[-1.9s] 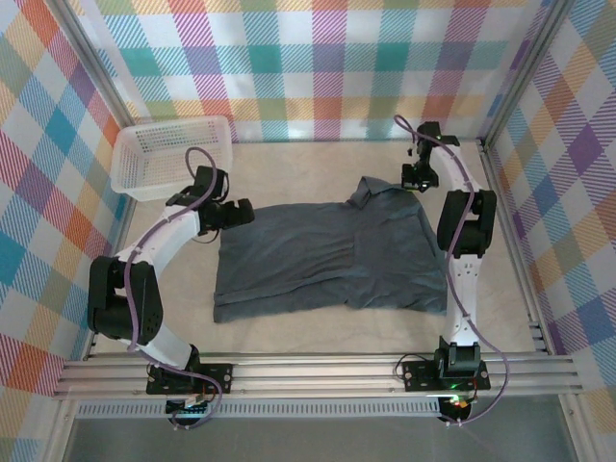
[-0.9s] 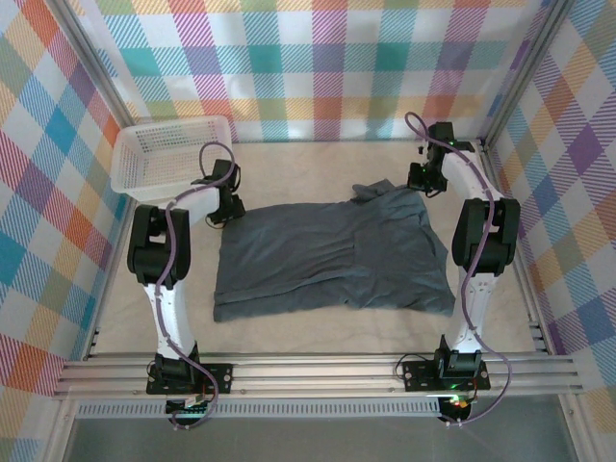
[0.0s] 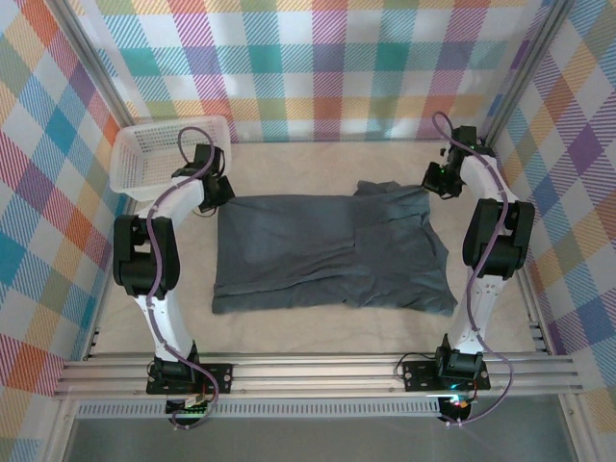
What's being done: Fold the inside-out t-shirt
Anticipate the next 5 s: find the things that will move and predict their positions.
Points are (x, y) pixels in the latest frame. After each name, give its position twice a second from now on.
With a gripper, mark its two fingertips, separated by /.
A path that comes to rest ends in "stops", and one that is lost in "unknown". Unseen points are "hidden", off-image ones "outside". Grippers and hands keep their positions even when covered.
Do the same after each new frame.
dark gray t-shirt: (333, 250) (334, 252) (337, 257) (338, 262) (338, 265) (338, 265) (334, 267) stops
robot's left gripper: (219, 199)/(219, 199) (217, 208)/(218, 208) (217, 224)/(217, 224) (217, 254)/(217, 254) (214, 232)/(225, 225) (223, 232)/(235, 225) (224, 235)/(236, 228) (229, 237)/(242, 231) (229, 237)/(241, 231) (234, 236)/(247, 230) (259, 225)/(278, 221)
robot's right gripper: (428, 188)/(428, 189) (432, 195)/(432, 195) (434, 204)/(435, 204) (432, 242)/(433, 242) (412, 195)/(430, 207) (376, 212)/(379, 213) (392, 246)/(396, 248) (396, 210)/(420, 221) (403, 217)/(403, 217) (390, 225)/(408, 230) (405, 224)/(405, 224)

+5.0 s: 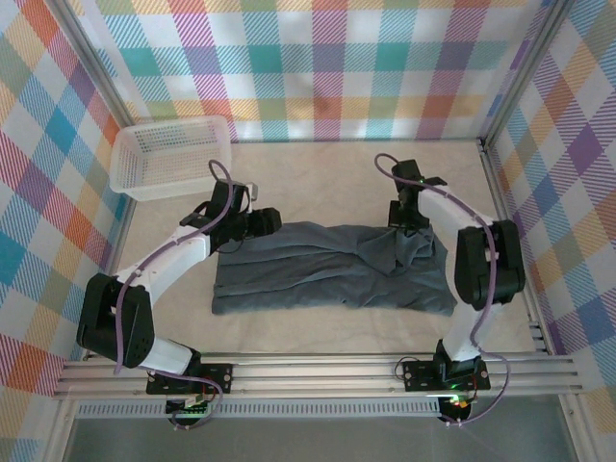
dark gray t-shirt: (333, 269) (333, 269) (329, 266) (320, 260) (311, 254) (307, 252) (307, 252) (313, 245) (316, 239) stops
robot's left gripper: (259, 225)/(278, 221) (257, 222)/(277, 219) (260, 236)/(261, 236) (281, 225)/(281, 225) (321, 179)/(321, 179) (271, 179)/(272, 178) (259, 209)/(259, 209) (296, 183)/(297, 183) (288, 181)/(298, 178) (253, 218)/(266, 213) (262, 298)/(276, 292)
robot's right gripper: (405, 224)/(405, 224) (429, 273)/(448, 286) (407, 231)/(408, 231) (405, 244)/(405, 244) (372, 275)/(373, 276) (351, 270)/(352, 271) (345, 272)/(347, 273) (347, 269)/(353, 272) (347, 260)/(356, 264) (352, 290)/(364, 295) (365, 302)/(365, 302)

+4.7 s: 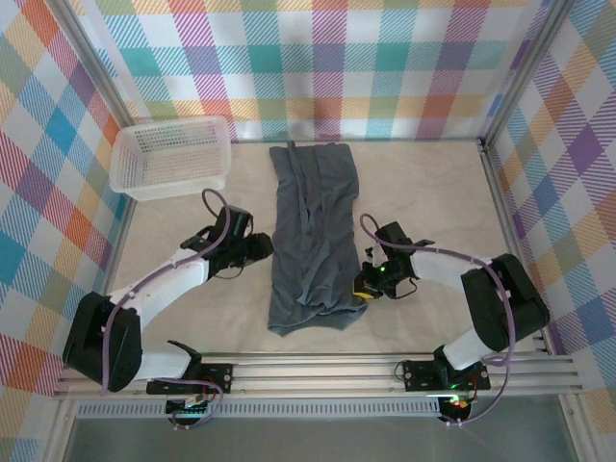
dark gray t-shirt: (316, 239) (320, 243) (324, 247) (325, 238) (325, 224) (326, 212) (327, 203) (327, 201) (328, 202) (329, 204) (328, 256)
robot's left gripper: (255, 253)/(268, 247) (264, 314)/(277, 308) (275, 320)/(286, 316) (278, 322)/(279, 322) (278, 292)/(278, 291) (275, 199)/(275, 199) (273, 170)/(284, 160) (265, 225)/(278, 216) (292, 240)/(295, 238) (292, 240)/(292, 240) (287, 311)/(296, 308)
robot's right gripper: (355, 292)/(356, 293) (367, 307)/(367, 307) (368, 309)/(368, 309) (370, 312)/(370, 312) (373, 292)/(373, 292) (369, 192)/(369, 192) (357, 154)/(373, 165) (365, 217)/(382, 229) (367, 233)/(370, 235) (379, 237)/(380, 237) (379, 302)/(388, 307)

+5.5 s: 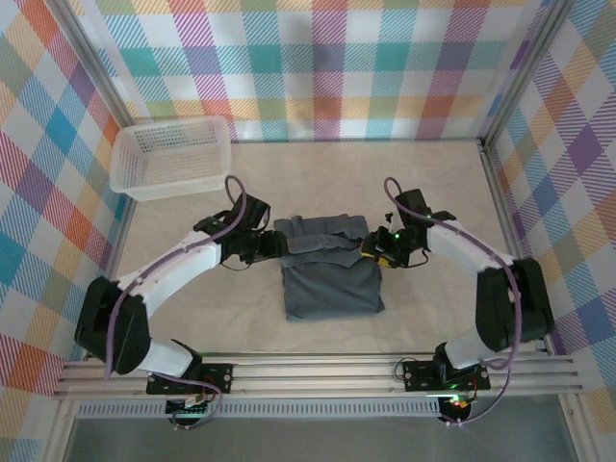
dark gray t-shirt: (329, 268) (330, 268) (330, 268) (331, 264) (331, 262) (332, 262) (334, 261) (336, 261) (335, 254) (332, 237) (329, 219)
robot's left gripper: (266, 254)/(283, 249) (278, 255)/(285, 254) (285, 243)/(285, 243) (260, 226)/(269, 215) (264, 226)/(278, 215) (280, 223)/(289, 218) (291, 219)/(291, 219) (297, 215)/(297, 215) (297, 215)/(297, 215) (277, 140)/(277, 140) (283, 235)/(283, 235)
robot's right gripper: (363, 253)/(375, 260) (360, 246)/(364, 249) (359, 238)/(359, 238) (359, 196)/(369, 206) (369, 217)/(383, 228) (368, 219)/(382, 231) (367, 210)/(391, 225) (359, 209)/(377, 220) (357, 214)/(359, 216) (353, 136)/(353, 136) (357, 228)/(357, 229)

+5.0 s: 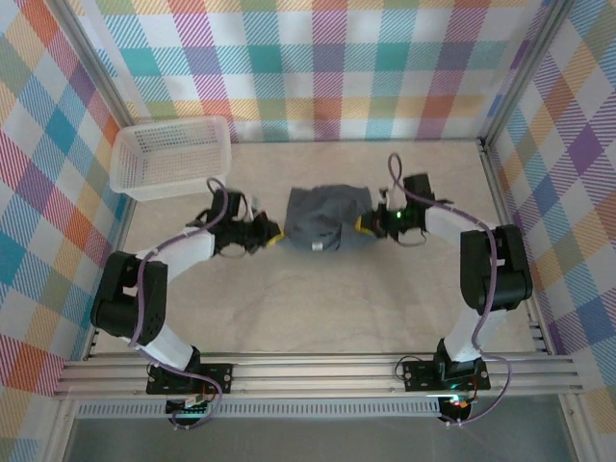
dark gray t-shirt: (329, 219) (334, 227) (339, 228) (342, 228) (344, 229) (381, 223) (433, 213) (439, 198) (446, 171) (448, 163) (450, 155)
robot's left gripper: (282, 233)/(283, 233) (290, 215)/(291, 215) (300, 208)/(300, 208) (291, 205)/(301, 200) (279, 220)/(295, 214) (345, 238)/(355, 234) (389, 214)/(408, 208) (301, 182)/(326, 181) (255, 222)/(284, 221) (192, 229)/(230, 224) (191, 242)/(223, 238)
robot's right gripper: (356, 226)/(357, 227) (365, 219)/(365, 219) (381, 210)/(382, 210) (375, 195)/(392, 204) (362, 227)/(381, 236) (409, 228)/(422, 250) (436, 227)/(443, 252) (439, 209)/(442, 223) (446, 156)/(451, 171) (445, 182)/(465, 201) (413, 234)/(443, 239)

